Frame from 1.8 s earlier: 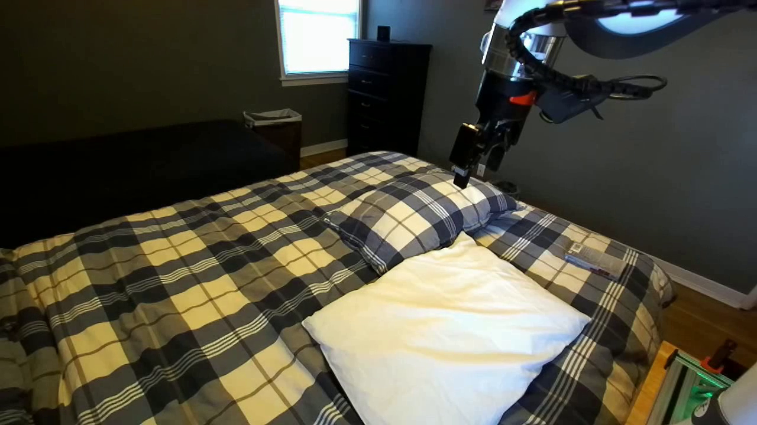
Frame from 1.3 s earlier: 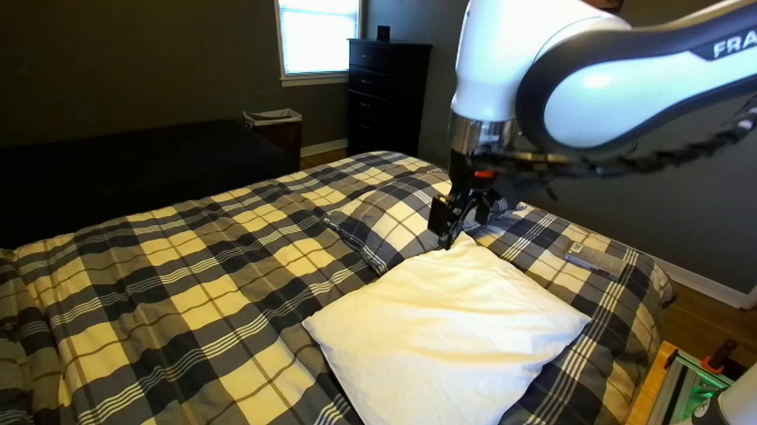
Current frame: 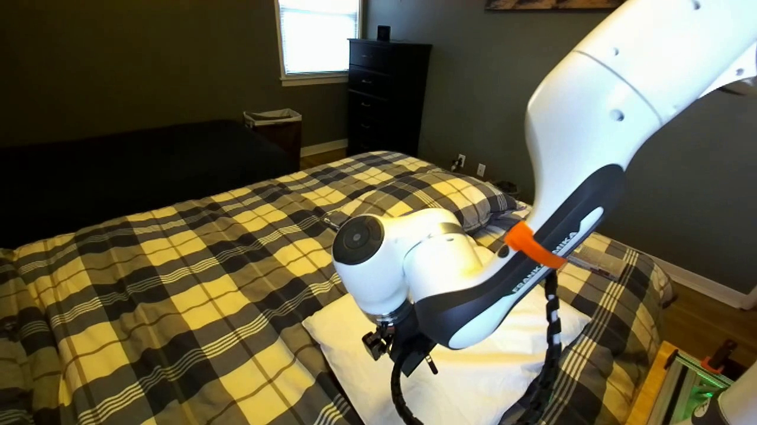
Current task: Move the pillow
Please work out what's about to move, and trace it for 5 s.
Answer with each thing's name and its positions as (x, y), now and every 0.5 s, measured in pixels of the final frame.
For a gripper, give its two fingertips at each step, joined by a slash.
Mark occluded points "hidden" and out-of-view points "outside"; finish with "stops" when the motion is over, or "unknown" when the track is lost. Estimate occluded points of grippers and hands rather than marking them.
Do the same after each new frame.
white pillow: (445, 333) (445, 333) (445, 334) (445, 335) (445, 335) (446, 334) (446, 329) (444, 317) (435, 303) (425, 291) (429, 276)
gripper: (418, 317)/(389, 348) (391, 335)/(363, 367) (373, 348)/(346, 380) (367, 359)/(341, 390) (366, 364)/(355, 378) (369, 354)/(366, 358) (387, 312)/(384, 316) (404, 271)/(400, 274) (414, 243)/(409, 246) (413, 207)/(407, 210) (437, 170)/(432, 173)

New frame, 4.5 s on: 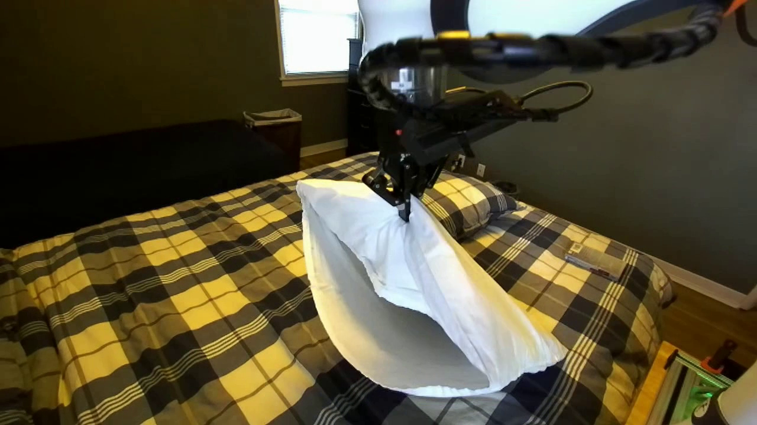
white pillow: (425, 292) (429, 277) (433, 262) (459, 240) (488, 219) (511, 215) (522, 221) (523, 229) (523, 235) (542, 231) (552, 228)
gripper: (412, 210)/(407, 213) (437, 170)/(431, 172) (435, 177)/(429, 179) (445, 158)/(440, 160) (497, 101)/(492, 103) (520, 93)/(516, 95) (518, 103)/(515, 104) (521, 112)/(518, 112) (526, 120)/(523, 121) (561, 112)/(558, 113) (582, 108)/(579, 111)

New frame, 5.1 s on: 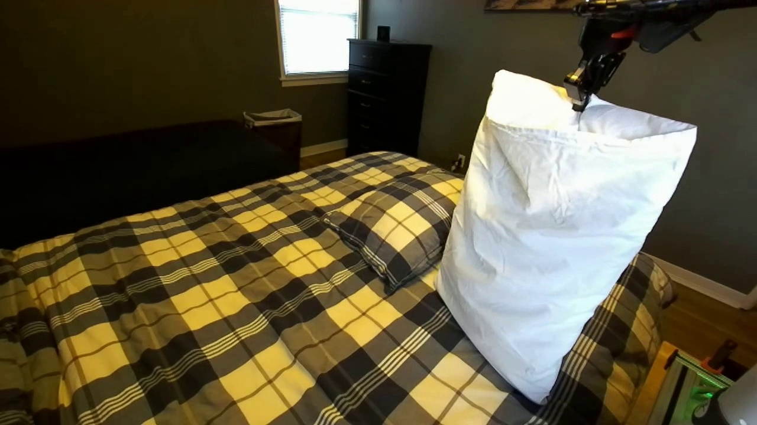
white pillow: (552, 228) (552, 219) (540, 199) (531, 202) (523, 214) (523, 226) (522, 230) (503, 246) (489, 272) stops
gripper: (582, 110)/(579, 113) (567, 98)/(564, 101) (545, 85)/(543, 88) (536, 79)/(533, 81) (521, 95)/(519, 97) (534, 114)/(532, 115) (545, 117)/(543, 119) (559, 101)/(547, 110) (588, 76)/(561, 91) (626, 51)/(584, 64) (626, 68)/(579, 83)

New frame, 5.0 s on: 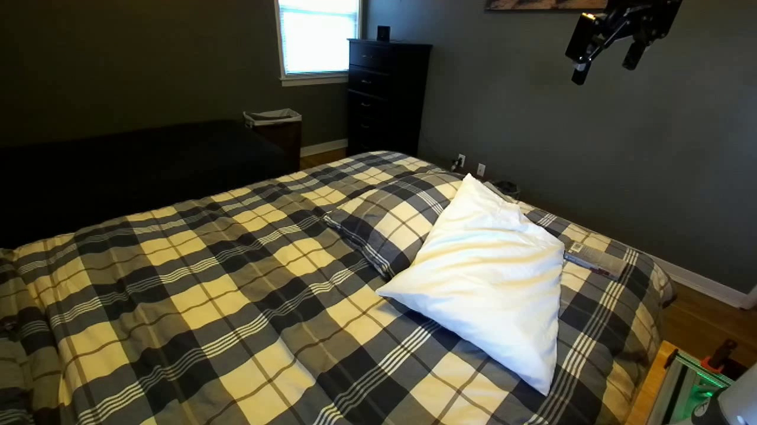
gripper: (626, 68)/(579, 83) (553, 123)/(518, 139) (526, 204)/(497, 224) (524, 213)/(496, 233) (527, 237)/(501, 261) (511, 275)/(488, 301) (495, 289)/(472, 313) (483, 303)/(460, 326) (478, 319)/(457, 342) (477, 326)/(467, 336) (479, 326)/(478, 327)

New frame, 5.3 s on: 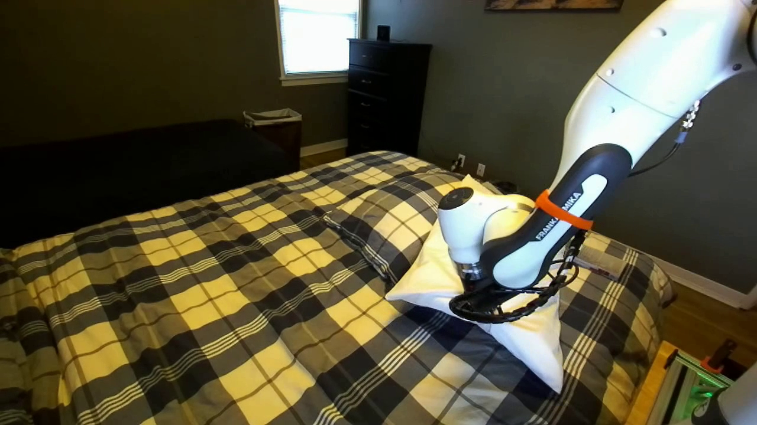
white pillow: (490, 273) (501, 266) (522, 263) (545, 261) (563, 259) (546, 256) (519, 285) (493, 315) (484, 324) stops
gripper: (490, 318)/(488, 319) (512, 302)/(510, 303) (540, 280)/(537, 281) (577, 259)/(574, 259) (602, 234)/(599, 235) (570, 224)/(567, 225) (497, 239)/(494, 239) (462, 243)/(455, 242) (466, 209)/(436, 203) (512, 191)/(471, 187) (558, 171)/(516, 173)

